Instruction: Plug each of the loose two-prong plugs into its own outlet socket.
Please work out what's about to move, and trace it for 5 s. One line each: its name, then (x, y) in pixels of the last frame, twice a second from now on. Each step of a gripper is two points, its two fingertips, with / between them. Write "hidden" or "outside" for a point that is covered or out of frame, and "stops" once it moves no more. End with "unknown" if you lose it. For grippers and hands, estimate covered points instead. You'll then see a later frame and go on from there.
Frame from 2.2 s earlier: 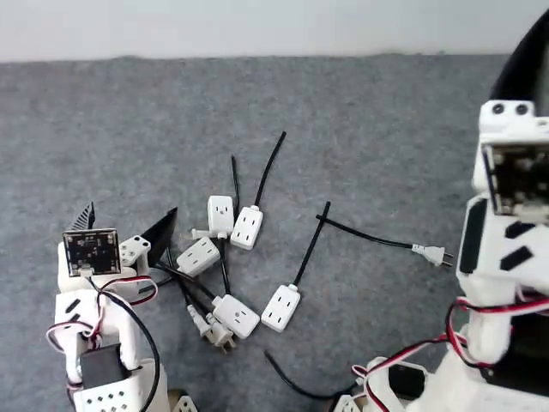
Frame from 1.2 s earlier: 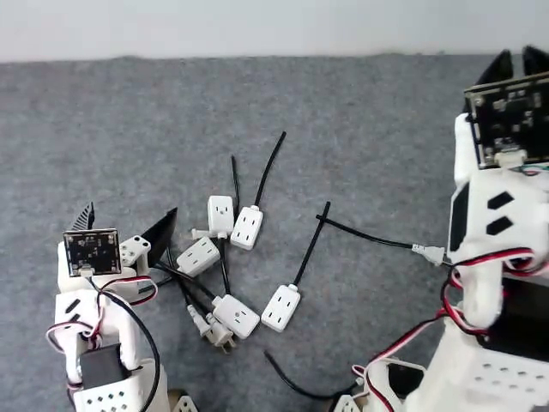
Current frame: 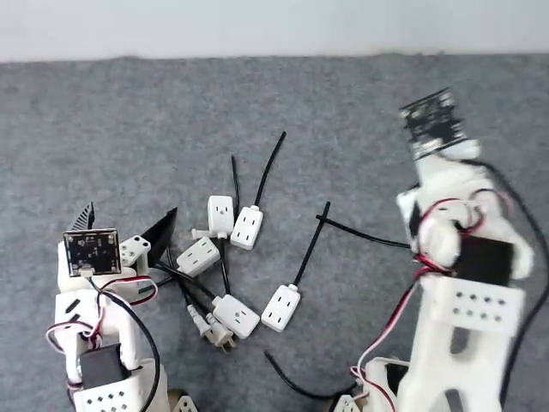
left gripper: (92, 202)/(177, 208) (123, 200)/(203, 221) (117, 199)/(201, 221) (125, 213)/(203, 228) (134, 218)/(208, 231) (136, 218)/(210, 229) stops
right gripper: (425, 185)/(436, 181) (424, 161)/(436, 162) (436, 131)/(449, 134) (440, 125)/(453, 127) (444, 142)/(459, 142) (414, 213)/(425, 201) (403, 256)/(412, 234) (420, 258)/(432, 231) (423, 269)/(434, 237) (436, 261)/(444, 234) (438, 256)/(443, 234)

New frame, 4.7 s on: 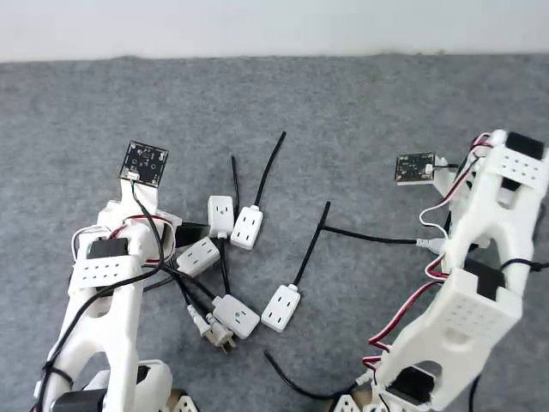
white two-prong plug with black cord: (434, 245) (433, 244) (431, 253) (430, 255) (428, 253) (409, 204) (375, 119) (308, 122) (293, 171) (290, 231) (288, 278)
left gripper: (136, 215)/(210, 226) (136, 215)/(210, 226) (136, 215)/(210, 226) (136, 215)/(210, 226) (136, 215)/(210, 226) (137, 215)/(210, 227) (127, 187)/(208, 202) (181, 180)/(263, 237) (179, 178)/(262, 238) (164, 177)/(247, 230) (152, 176)/(236, 224)
right gripper: (442, 258)/(449, 233) (435, 254)/(439, 235) (431, 263)/(436, 244) (430, 264)/(435, 246) (428, 262)/(434, 246) (408, 213)/(415, 197) (372, 128)/(385, 116) (296, 129)/(320, 112) (280, 178)/(304, 160) (279, 239)/(300, 221) (279, 286)/(297, 269)

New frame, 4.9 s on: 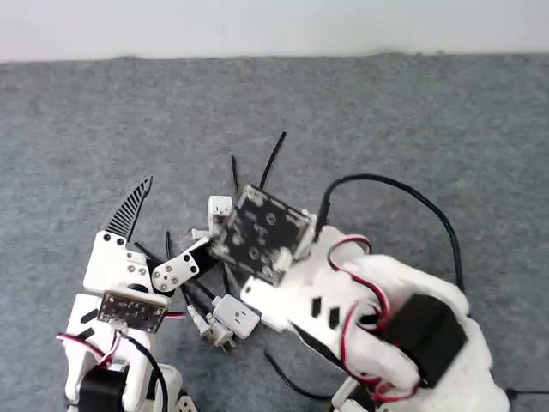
white two-prong plug with black cord: (287, 279) (290, 273) (293, 258) (308, 235) (320, 225) (322, 231) (316, 251) (304, 266) (288, 281) (285, 287) (284, 288)
left gripper: (152, 176)/(235, 223) (155, 178)/(239, 227) (160, 178)/(242, 221) (162, 176)/(229, 200) (165, 170)/(225, 191) (118, 159)/(179, 162) (104, 154)/(165, 151) (104, 152)/(165, 149) (104, 147)/(164, 144) stops
right gripper: (278, 288)/(297, 270) (281, 281)/(300, 264) (283, 267)/(302, 249) (296, 240)/(315, 225) (309, 227)/(327, 214) (313, 235)/(331, 223) (307, 257)/(324, 246) (296, 271)/(312, 261) (281, 287)/(294, 275) (278, 293)/(291, 280) (278, 295)/(289, 282)

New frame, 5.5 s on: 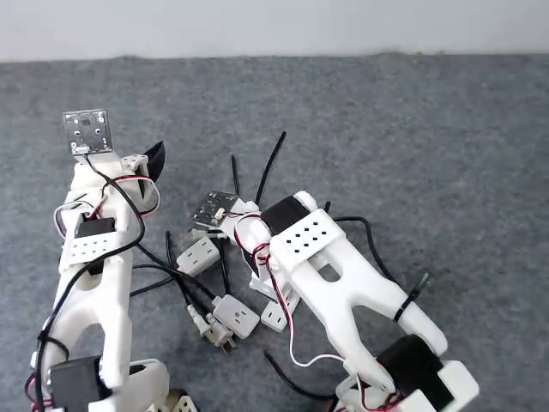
white two-prong plug with black cord: (282, 290) (282, 292) (282, 292) (284, 293) (284, 294) (283, 293) (284, 295) (287, 298) (287, 299) (290, 300) (324, 287)
white outlet socket with black cord: (283, 303) (283, 303) (283, 303) (283, 303) (283, 303) (283, 303) (285, 305) (287, 308) (288, 309) (292, 309) (325, 295)
right gripper: (277, 297)/(287, 283) (277, 298)/(287, 285) (277, 299)/(287, 285) (278, 300)/(290, 286) (278, 300)/(290, 287) (277, 300)/(289, 286) (278, 301)/(290, 288) (280, 305)/(293, 291) (281, 306)/(295, 290) (284, 307)/(304, 287) (380, 284)/(404, 265)

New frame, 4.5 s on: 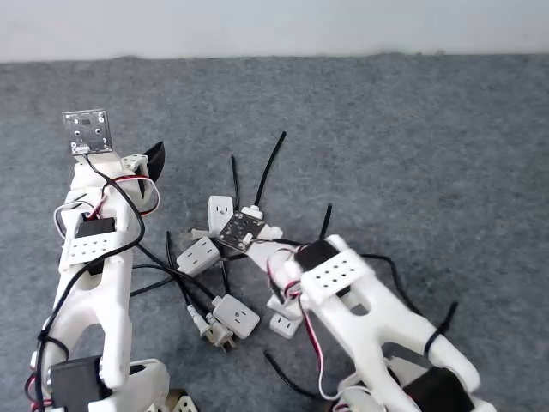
white two-prong plug with black cord: (290, 300) (324, 287) (336, 285) (335, 285) (335, 285) (334, 284) (348, 273) (392, 250) (411, 241) (411, 242) (435, 237)
white outlet socket with black cord: (292, 309) (325, 295) (333, 294) (333, 294) (333, 294) (332, 292) (341, 282) (375, 257) (389, 248) (389, 248) (414, 245)
right gripper: (284, 307)/(304, 287) (380, 284)/(404, 265) (428, 285)/(450, 266) (366, 298)/(375, 270) (340, 312)/(343, 282) (318, 304)/(327, 276) (334, 294)/(347, 267) (409, 285)/(430, 263) (417, 281)/(439, 261) (379, 281)/(400, 259) (385, 271)/(406, 251)

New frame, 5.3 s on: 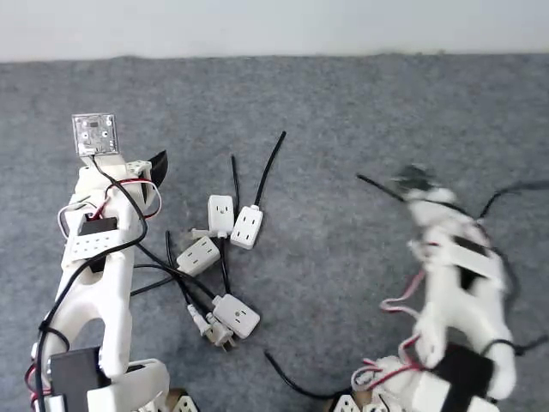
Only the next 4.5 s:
white two-prong plug with black cord: (471, 227) (503, 224) stops
white outlet socket with black cord: (451, 240) (507, 243) stops
left gripper: (106, 149)/(166, 150) (106, 149)/(166, 151) (106, 149)/(166, 151) (122, 149)/(181, 154) (129, 148)/(188, 156) (138, 147)/(181, 156) (141, 149)/(164, 154) (127, 154)/(136, 155) (120, 164)/(148, 167) (124, 174)/(181, 179)
right gripper: (427, 257)/(451, 239) (479, 276)/(506, 266) (415, 221)/(445, 213) (387, 182)/(420, 174) (374, 148)/(415, 143) (378, 154)/(423, 151) (380, 156)/(429, 154) (366, 164)/(427, 157) (357, 175)/(428, 164) (358, 183)/(431, 173)

